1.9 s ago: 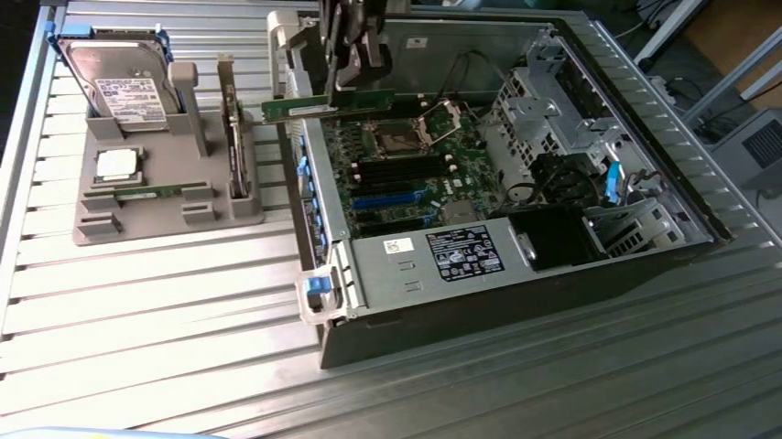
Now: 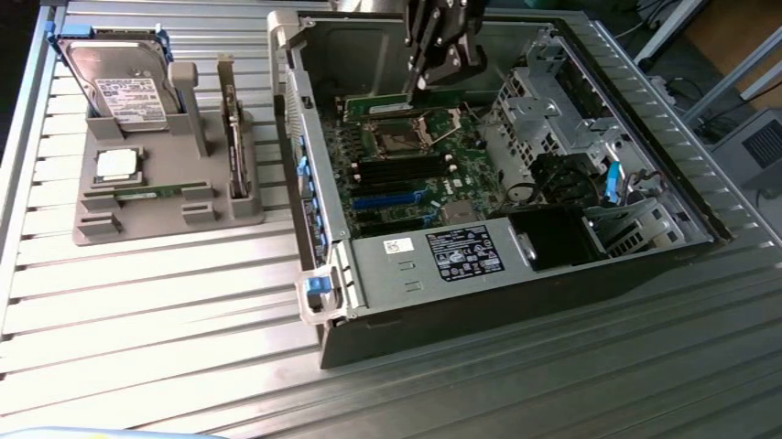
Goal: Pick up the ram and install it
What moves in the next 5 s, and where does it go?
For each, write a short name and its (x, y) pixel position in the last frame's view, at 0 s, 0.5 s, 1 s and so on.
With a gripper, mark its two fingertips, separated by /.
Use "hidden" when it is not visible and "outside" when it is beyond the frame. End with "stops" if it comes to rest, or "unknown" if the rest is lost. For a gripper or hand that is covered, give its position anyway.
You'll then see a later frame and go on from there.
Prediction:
green RAM stick: (403, 105) (417, 104) (432, 103) (446, 102) (460, 102) (473, 101) (486, 101) (499, 101) (499, 101) (492, 102) (481, 104)
black robot gripper: (408, 102)/(407, 96) (422, 102)/(420, 96) (436, 101)/(434, 95) (450, 101)/(448, 95) (464, 100)/(461, 94) (477, 100)/(475, 94) (490, 101)/(488, 95) (503, 101)/(501, 95) (503, 101)/(501, 95) (497, 102)/(494, 96) (485, 104)/(483, 98)

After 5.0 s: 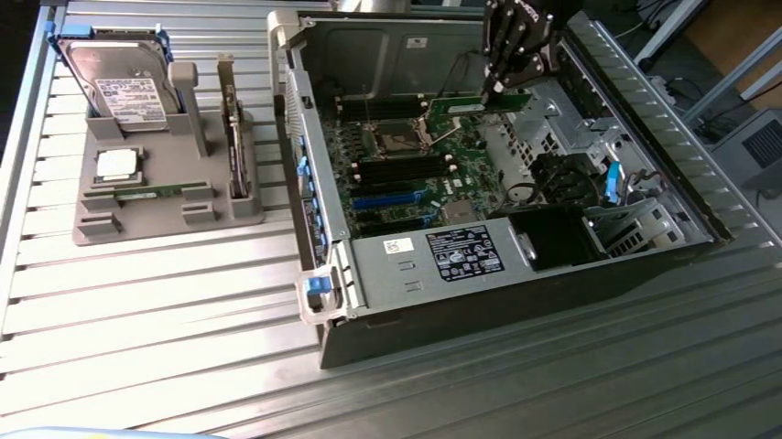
green RAM stick: (481, 104) (469, 107) (457, 110) (447, 113) (439, 116) (432, 120) (426, 126) (423, 131) (422, 139) (418, 145) (416, 151)
black robot gripper: (485, 104)/(483, 98) (474, 106)/(471, 100) (463, 109)/(460, 103) (454, 112)/(451, 105) (444, 115)/(442, 109) (436, 119)/(434, 113) (430, 125)/(429, 118) (428, 130)/(427, 124) (426, 139)/(425, 133) (425, 145)/(424, 139) (423, 150)/(422, 144)

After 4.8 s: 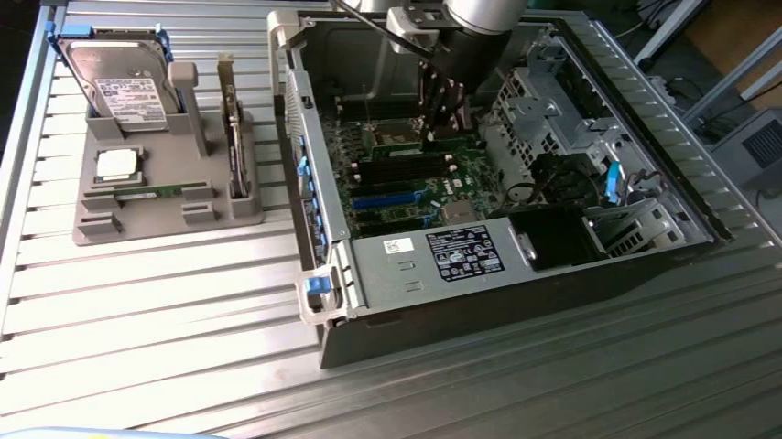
green RAM stick: (417, 149) (414, 153) (412, 158) (410, 162) (409, 163) stops
black robot gripper: (424, 149)/(423, 143) (422, 153)/(421, 147) (420, 157)/(419, 151) (419, 160)/(418, 154) (418, 162)/(417, 155) (417, 163)/(416, 157) stops

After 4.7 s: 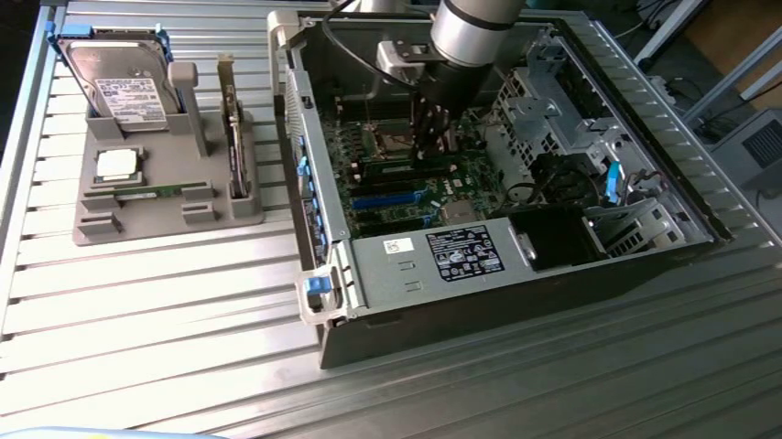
black robot gripper: (414, 166)/(413, 160) (413, 167)/(412, 160) (413, 168)/(411, 161) (412, 168)/(410, 161) (411, 169)/(410, 162) (411, 165)/(410, 159) (422, 157)/(421, 151) (436, 151)/(435, 144) (450, 146)/(449, 140) (462, 141)/(461, 135) (473, 135)/(471, 129)

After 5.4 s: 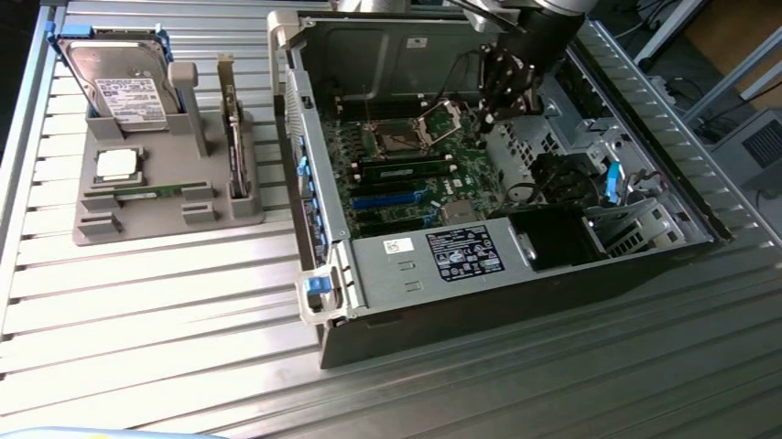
black robot gripper: (480, 129)/(479, 123) (489, 123)/(487, 117) (484, 126)/(482, 120) (474, 133)/(473, 128) (464, 141)/(463, 136) (457, 146)/(456, 141) (453, 155)/(452, 150) (451, 159)/(450, 154) (448, 162)/(447, 157) (446, 154)/(445, 149) (430, 151)/(429, 146)

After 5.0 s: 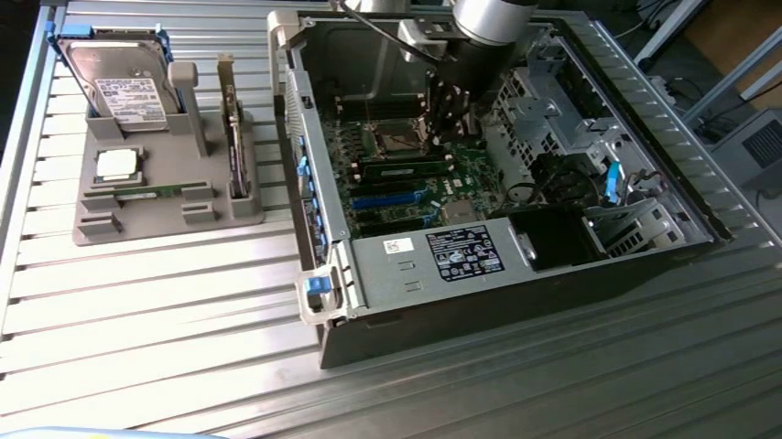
black robot gripper: (430, 151)/(429, 146) (397, 157)/(396, 152) (382, 162)/(380, 157) (377, 167)/(376, 163) (376, 169)/(375, 165) (376, 169)/(375, 165) (376, 169)/(375, 164) (376, 168)/(375, 163) (384, 164)/(383, 159) (392, 160)/(391, 156) (400, 156)/(399, 152)

